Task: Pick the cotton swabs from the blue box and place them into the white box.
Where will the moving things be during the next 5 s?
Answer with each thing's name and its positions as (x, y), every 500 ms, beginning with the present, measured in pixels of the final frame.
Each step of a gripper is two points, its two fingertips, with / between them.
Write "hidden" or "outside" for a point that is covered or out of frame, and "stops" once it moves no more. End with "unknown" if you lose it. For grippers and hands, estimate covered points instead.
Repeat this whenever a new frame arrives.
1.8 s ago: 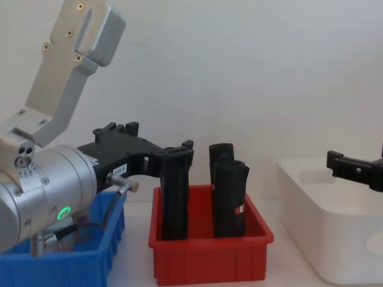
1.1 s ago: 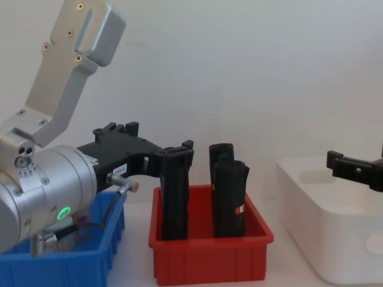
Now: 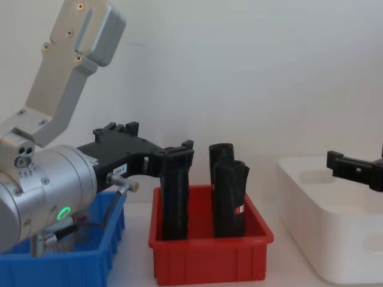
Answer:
clear jar of sticks with teal lid: (57, 242) (57, 242) (57, 242) (57, 242) (57, 242) (57, 242) (58, 242) (58, 234) (66, 205) (90, 164) (129, 147)
left gripper: (133, 129)/(189, 149) (115, 139)/(172, 157) (82, 161)/(136, 175) (47, 189)/(96, 200) (32, 205)/(80, 216) (31, 213)/(77, 222) (38, 217)/(77, 223) (43, 208)/(75, 215) (51, 175)/(84, 183) (75, 132)/(107, 142) (114, 111)/(144, 121)

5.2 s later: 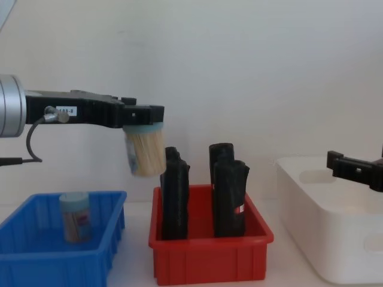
clear jar of sticks with teal lid: (145, 142) (168, 139) (175, 137) (177, 136) (178, 136) (178, 136) (178, 136) (176, 136) (175, 132) (191, 127) (245, 119)
left gripper: (130, 105)/(159, 114) (155, 100)/(183, 108) (162, 99)/(189, 106) (165, 99)/(192, 105) (165, 99)/(192, 105) (165, 99)/(192, 105) (165, 99)/(192, 105) (165, 99)/(193, 105) (162, 98)/(195, 105) stops
right gripper: (332, 160)/(382, 150) (332, 160)/(382, 150) (303, 164)/(357, 149) (250, 170)/(298, 146) (204, 169)/(249, 140) (176, 165)/(220, 135) (159, 163)/(201, 135) (155, 157)/(190, 136) (152, 154)/(188, 134) (168, 150)/(205, 131) (222, 139)/(259, 125)

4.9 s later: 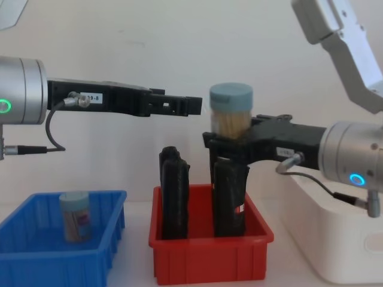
clear jar of sticks with teal lid: (231, 119) (303, 121) (352, 131) (356, 156) (342, 212) (339, 234) stops
left gripper: (159, 97)/(197, 106) (159, 97)/(197, 106) (159, 97)/(197, 106) (159, 97)/(197, 106) (159, 97)/(197, 106) (159, 97)/(197, 106) (159, 97)/(197, 106) (158, 101)/(197, 111) (156, 107)/(197, 119) (154, 113)/(197, 128) (146, 119)/(194, 136)
right gripper: (208, 140)/(245, 124) (278, 138)/(316, 126) (326, 145)/(364, 136) (333, 169)/(368, 161) (324, 188)/(360, 179) (320, 187)/(360, 177) (327, 159)/(370, 150) (332, 145)/(377, 136) (334, 143)/(380, 134) (335, 144)/(382, 134) (334, 150)/(382, 141)

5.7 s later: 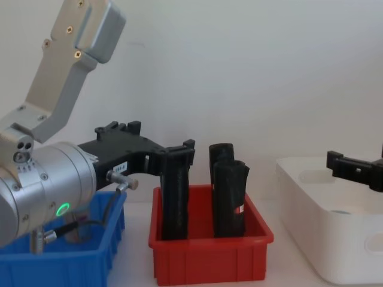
black roll of garbage bags: (230, 203) (230, 203) (230, 203) (230, 203) (230, 203) (230, 203) (230, 203) (229, 203) (227, 192) (236, 156) (266, 128)
right gripper: (332, 160)/(382, 150) (332, 160)/(382, 150) (329, 162)/(381, 152) (313, 169)/(364, 157) (278, 180)/(322, 166) (242, 192)/(280, 174) (220, 199)/(254, 181) (209, 200)/(239, 184) (210, 186)/(234, 173) (220, 144)/(246, 135) (249, 114)/(277, 107)

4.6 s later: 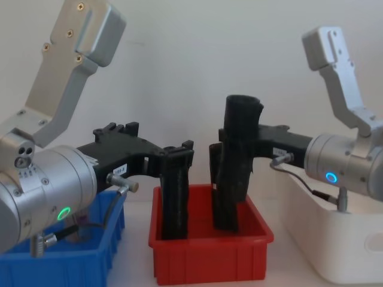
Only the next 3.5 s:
black roll of garbage bags: (238, 148) (276, 126) (327, 119) (369, 134) (381, 184) (379, 240) stops
right gripper: (222, 135)/(248, 127) (259, 112)/(288, 105) (311, 104)/(341, 99) (358, 117)/(378, 112) (376, 130)/(382, 125) (374, 136)/(382, 129) stops

